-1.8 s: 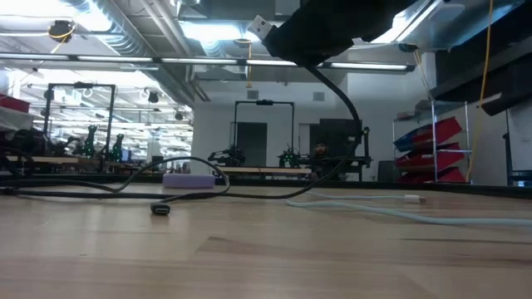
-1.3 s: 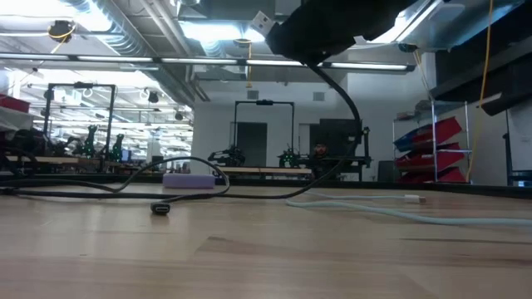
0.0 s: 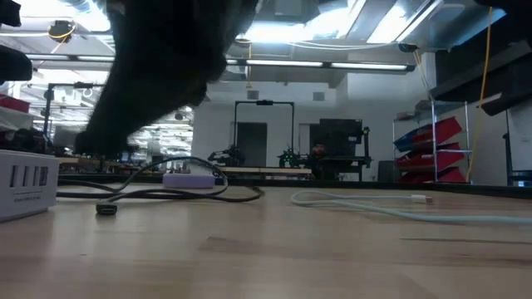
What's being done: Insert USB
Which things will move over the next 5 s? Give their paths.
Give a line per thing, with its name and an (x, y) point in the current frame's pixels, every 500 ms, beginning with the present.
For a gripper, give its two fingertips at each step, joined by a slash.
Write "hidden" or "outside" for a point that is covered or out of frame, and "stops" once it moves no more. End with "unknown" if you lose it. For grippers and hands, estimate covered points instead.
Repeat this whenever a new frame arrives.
black USB-A to USB-C cable: (181, 189) (170, 189) (154, 188) (154, 205) (150, 203) (147, 200) (145, 199) (145, 198) (149, 194) (153, 189) (144, 193)
white USB hub: (24, 185) (29, 185) (14, 184) (10, 182) (10, 183) (11, 184) (11, 184) (15, 184) (22, 184) (29, 184) hidden
robot's right gripper: (92, 147)/(92, 147) (98, 172)/(99, 172) (62, 165)/(62, 165) (25, 218)/(26, 218) (15, 202)/(16, 202) (41, 197)/(41, 197) (19, 187)/(19, 187) (8, 188)/(9, 188) (4, 158)/(4, 158) (35, 176)/(35, 176) (12, 166)/(12, 166)

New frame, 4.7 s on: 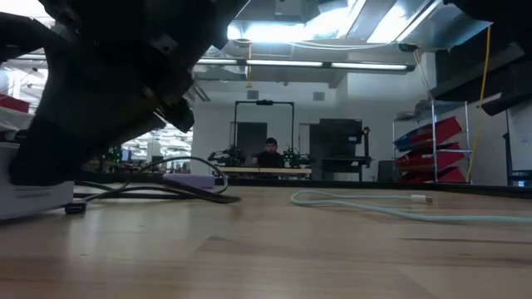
black USB-A to USB-C cable: (152, 189) (139, 196) (126, 204) (115, 208) (115, 208) (115, 208) (108, 207) (73, 212) stops
robot's left gripper: outside outside outside outside (38, 39)/outside outside outside outside (19, 86)/outside (58, 124)/(34, 132) (51, 119)/(11, 128)
robot's right gripper: (28, 172)/(28, 172) (23, 177)/(25, 177) outside outside (71, 112)/(139, 122) (77, 105)/(144, 121) (69, 100)/(137, 119) (76, 103)/(137, 121) (171, 53)/(203, 49) (222, 91)/(250, 68) (223, 130)/(249, 107)

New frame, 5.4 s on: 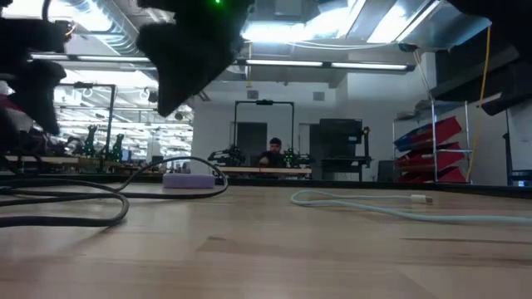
black cable with gold USB plug: (125, 183) (125, 183) (125, 183) (125, 183) (125, 183) (128, 183) (131, 183) (134, 184) stops
robot's left gripper: (61, 131)/(29, 140) (48, 163)/(21, 173) (24, 177)/outside (8, 189)/outside (5, 195)/outside (1, 197)/outside (0, 195)/outside (20, 194)/(4, 195) (74, 185)/(38, 189) (77, 199)/(45, 206) (85, 195)/(59, 204)
robot's right gripper: (167, 116)/(194, 98) (182, 165)/(203, 138) (170, 163)/(193, 139) (151, 162)/(179, 141) (141, 161)/(173, 142) (141, 163)/(174, 144) (145, 165)/(175, 145) (145, 165)/(174, 146) (145, 202)/(169, 172) (123, 207)/(156, 179) (88, 55)/(128, 93)

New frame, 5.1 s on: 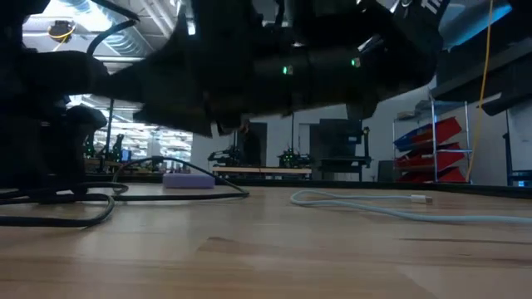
black cable with gold USB plug: (137, 184) (137, 184) (137, 184) (136, 184) (130, 168) (125, 156) (128, 175) (129, 182) stops
robot's left gripper: (90, 194)/(65, 202) (82, 208)/(57, 217) (67, 211)/(43, 220) (62, 206)/(54, 208) (73, 143)/(68, 143) (76, 95)/(76, 95) (48, 116)/(48, 116) outside outside outside outside
robot's right gripper: (93, 87)/(133, 115) (79, 70)/(126, 103) (83, 81)/(130, 109) (82, 46)/(129, 87) (91, 11)/(135, 60) (137, 112)/(167, 96) (96, 115)/(121, 102) (30, 163)/(67, 149) (31, 166)/(68, 152) (31, 166)/(69, 152) (8, 137)/(43, 129)

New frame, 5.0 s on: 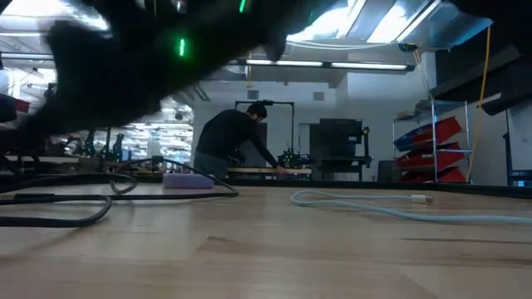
black USB-A to USB-C cable: (58, 211) (57, 213) (56, 213) (51, 211) (46, 208) stops
black cable with gold USB plug: (128, 181) (147, 164) (170, 149) (157, 130) (111, 133) (58, 181) (31, 205) (26, 206) (33, 206) (43, 203) (52, 194)
robot's left gripper: outside (12, 16)/(11, 16) outside outside outside outside outside outside outside outside (238, 13)/(237, 13)
robot's right gripper: (8, 137)/(43, 129) outside outside outside outside/(126, 0) (115, 30)/(133, 35) (120, 42)/(137, 45) (128, 61)/(143, 61) (213, 171)/(222, 158) (217, 174)/(227, 163) (219, 180)/(231, 172)

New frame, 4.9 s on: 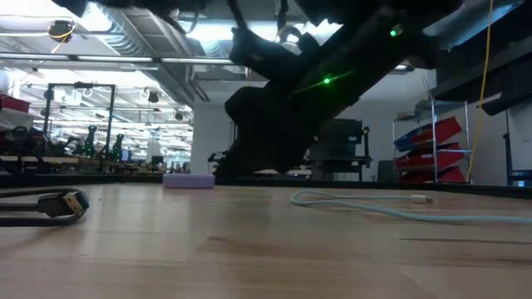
black cable with gold USB plug: (43, 203) (86, 158) (129, 112) (150, 103) (162, 93) (162, 93) (162, 93) (162, 95) stops
robot's left gripper: outside (260, 104)/(260, 105) (262, 113)/(262, 114) (246, 90)/(244, 90) (253, 76)/(252, 76) (254, 75)/(253, 75) (257, 75)/(256, 75) stops
robot's right gripper: (219, 178)/(231, 170) (224, 187)/(233, 179) (249, 135)/(256, 131) (273, 103)/(279, 106) (252, 76)/(259, 81) (247, 71)/(254, 75) (247, 70)/(254, 74) (250, 72)/(253, 73) (248, 68)/(250, 69) (249, 72)/(252, 73) (250, 72)/(251, 72)

